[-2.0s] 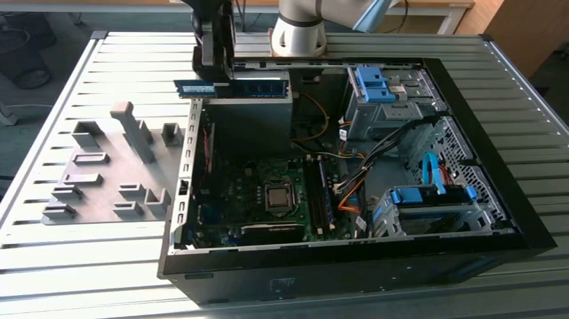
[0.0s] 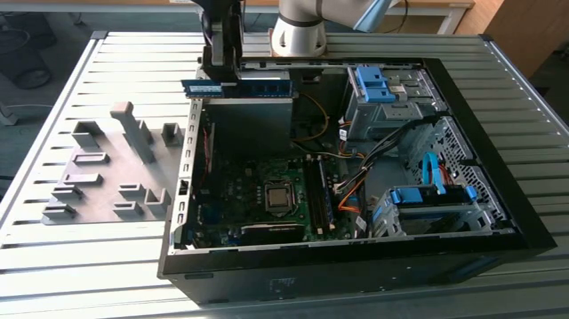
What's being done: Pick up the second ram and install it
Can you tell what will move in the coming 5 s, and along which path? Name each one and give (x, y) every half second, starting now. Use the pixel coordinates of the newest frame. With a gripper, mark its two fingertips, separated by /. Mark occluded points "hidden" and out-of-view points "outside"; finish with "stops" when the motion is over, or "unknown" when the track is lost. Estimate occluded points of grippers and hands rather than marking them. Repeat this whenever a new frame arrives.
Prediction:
blue RAM stick: (238, 89) (240, 89) (242, 89) (243, 89) (245, 89) (246, 89) (247, 89) stops
gripper: (234, 97)/(234, 99) (235, 97)/(235, 99) (237, 97)/(237, 99) (238, 97)/(238, 99) (240, 97)/(239, 99) (241, 97)/(241, 99) (242, 97)/(242, 99) stops

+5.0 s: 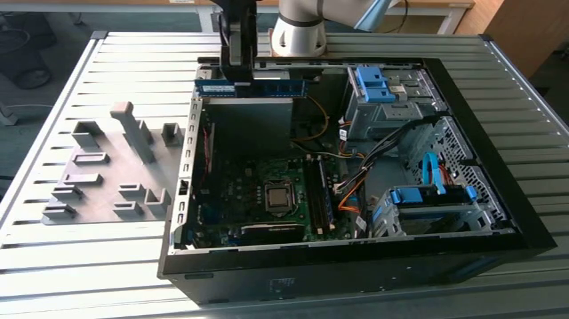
blue RAM stick: (251, 89) (253, 89) (255, 89) (257, 89) (258, 89) (260, 89) (262, 88) (263, 88) stops
gripper: (246, 97)/(246, 99) (248, 97)/(248, 99) (250, 97)/(250, 99) (251, 97)/(251, 99) (253, 96)/(253, 99) (255, 96)/(255, 99) (256, 96)/(256, 99) (258, 96)/(258, 99) stops

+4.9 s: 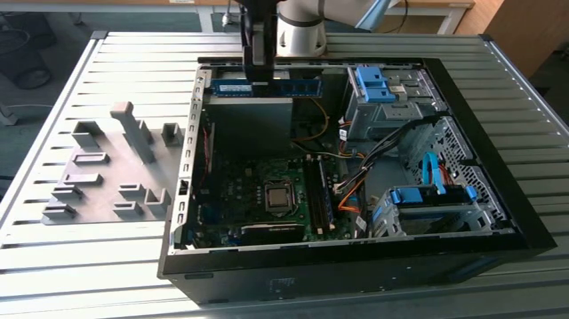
blue RAM stick: (268, 88) (269, 88) (271, 88) (280, 88) (294, 88) stops
gripper: (262, 96)/(262, 99) (263, 96)/(263, 99) (265, 96)/(265, 99) (271, 96)/(271, 99) (285, 96)/(285, 99) stops

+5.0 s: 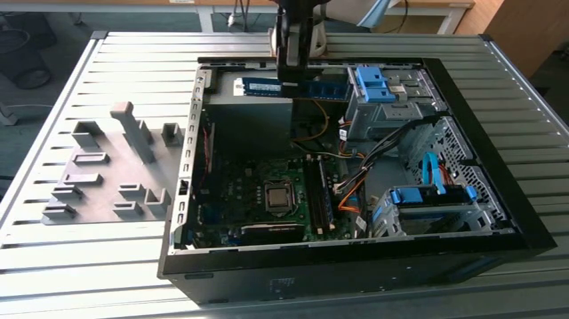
blue RAM stick: (295, 89) (296, 90) (296, 91) (297, 92) (297, 93) (297, 94) (297, 96) (297, 98) (297, 100) stops

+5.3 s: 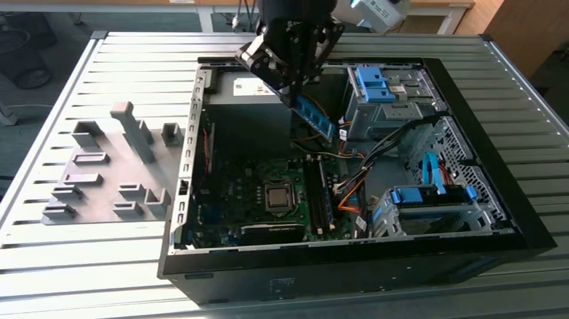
blue RAM stick: (297, 104) (296, 105) (296, 106) (295, 106) (294, 107) (293, 108) (293, 108) (297, 109) (301, 110) (305, 111) (310, 120)
gripper: (292, 106)/(289, 107) (292, 107)/(289, 108) (292, 108)/(289, 109) (292, 109)/(289, 110) (292, 110)/(289, 111) (292, 111)/(289, 112) (292, 112)/(289, 113) (292, 113)/(289, 113) (296, 113)/(293, 113) (304, 116)/(301, 116) (310, 120)/(306, 120)

